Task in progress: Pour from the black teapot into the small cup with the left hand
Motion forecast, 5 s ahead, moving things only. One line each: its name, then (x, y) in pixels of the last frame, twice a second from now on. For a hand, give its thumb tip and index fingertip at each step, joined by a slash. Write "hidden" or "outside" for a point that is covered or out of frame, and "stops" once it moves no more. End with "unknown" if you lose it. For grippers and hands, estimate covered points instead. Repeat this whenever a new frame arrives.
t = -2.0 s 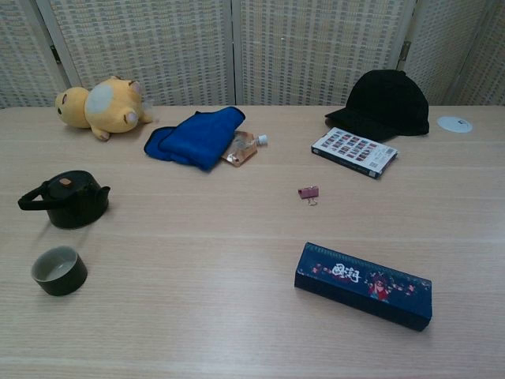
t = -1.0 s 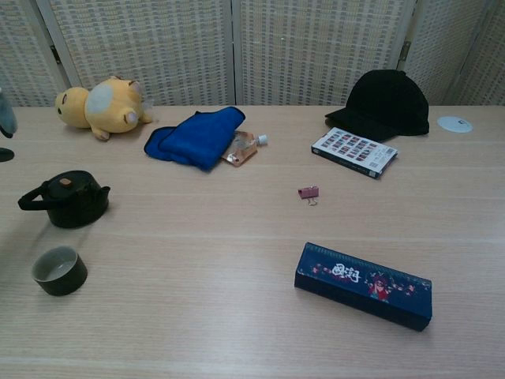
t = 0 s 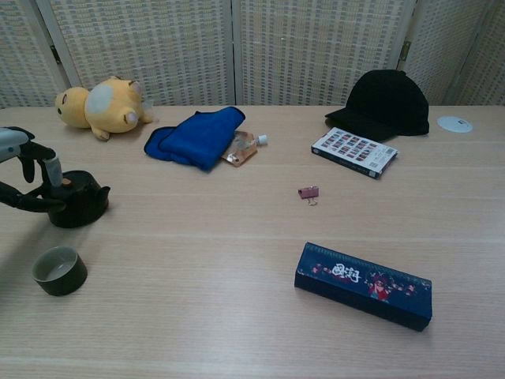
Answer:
black teapot: (72, 199) (72, 199) (71, 200) (71, 200) (71, 203) (71, 205) (70, 207) (69, 210) (71, 213) (71, 214) (62, 208)
left robot hand: (64, 206)/(58, 185) (66, 217)/(55, 195) (65, 220)/(53, 200) (69, 221)/(56, 201) (76, 227)/(60, 208) (73, 230)/(52, 218) (73, 235)/(51, 227) (76, 241)/(51, 232) (84, 226)/(44, 225) (92, 188)/(39, 206) (90, 148)/(32, 175)

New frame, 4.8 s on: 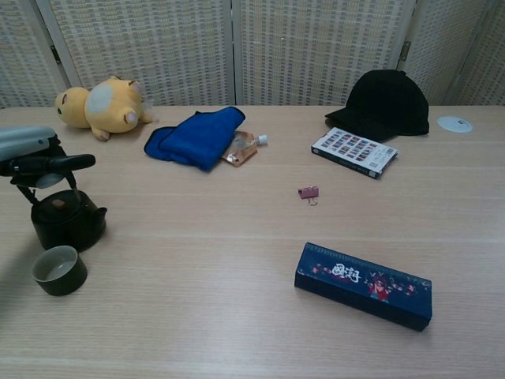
black teapot: (67, 215) (54, 197) (38, 176) (25, 159) (23, 165) (21, 174) (13, 198) (5, 210) (2, 219) (5, 228) (10, 228)
left robot hand: (94, 159)/(39, 186) (84, 131)/(23, 159) (68, 113)/(11, 135) (52, 99)/(1, 116) (50, 111)/(0, 122) (49, 125)/(0, 131) (41, 153)/(0, 153) (26, 174)/(0, 170) (22, 193)/(0, 183) (28, 210)/(0, 195) (38, 216)/(0, 199)

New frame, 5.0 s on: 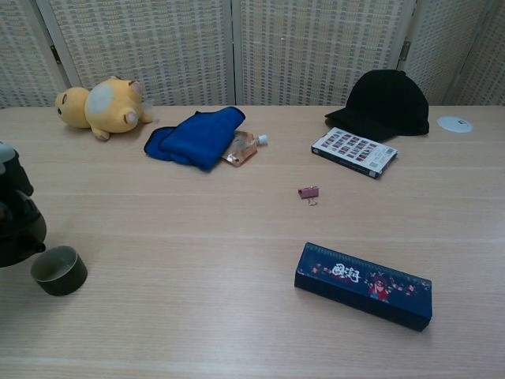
black teapot: (10, 228) (11, 223) (13, 218) (12, 212) (10, 207) (7, 206) (7, 215) (10, 211) (24, 193) (48, 188) (62, 186)
left robot hand: (38, 216)/(0, 199) (39, 216)/(0, 201) (41, 216)/(0, 200) (41, 214)/(0, 198) (40, 211)/(0, 195) (38, 209)/(0, 193) (37, 207)/(0, 190) (36, 192)/(0, 177) (46, 158)/(0, 154) (67, 147)/(13, 144) (78, 133)/(24, 143)

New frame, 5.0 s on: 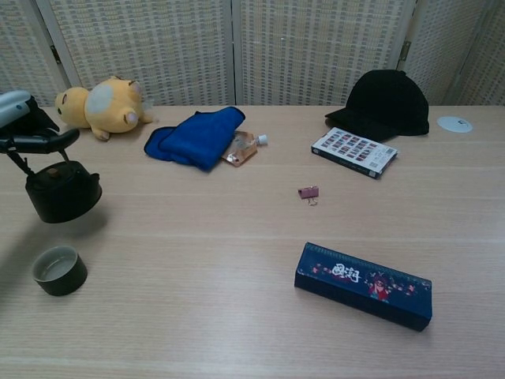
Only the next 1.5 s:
black teapot: (62, 186) (58, 186) (57, 196) (54, 201)
left robot hand: (78, 133)/(24, 143) (77, 143)/(29, 151) (75, 157)/(35, 160) (71, 170)/(43, 169)

